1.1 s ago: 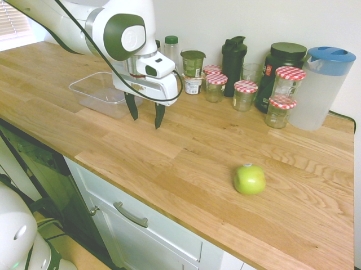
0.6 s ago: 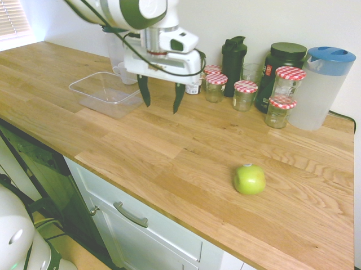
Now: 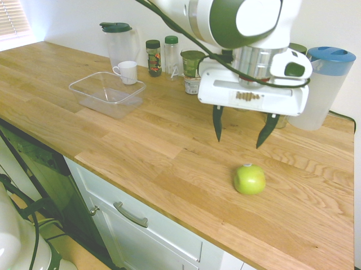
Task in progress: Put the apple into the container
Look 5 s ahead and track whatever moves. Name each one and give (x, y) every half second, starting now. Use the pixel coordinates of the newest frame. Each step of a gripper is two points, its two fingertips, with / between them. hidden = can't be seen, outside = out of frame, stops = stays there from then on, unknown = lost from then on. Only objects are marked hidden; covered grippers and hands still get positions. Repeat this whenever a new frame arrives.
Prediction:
green apple: (249, 179) (249, 179) (251, 181) (252, 181) (230, 147) (198, 96) (135, 76) (100, 81) (110, 90) (115, 93) (118, 92)
gripper: (258, 144)/(222, 138) (269, 170)/(234, 164) (274, 178)/(239, 173) (270, 189)/(235, 183) (269, 189)/(235, 183) (246, 121)/(217, 116) (138, 82)/(118, 80) (108, 86)/(91, 83) (119, 90)/(103, 88) (125, 98)/(109, 95) (127, 97)/(109, 94)

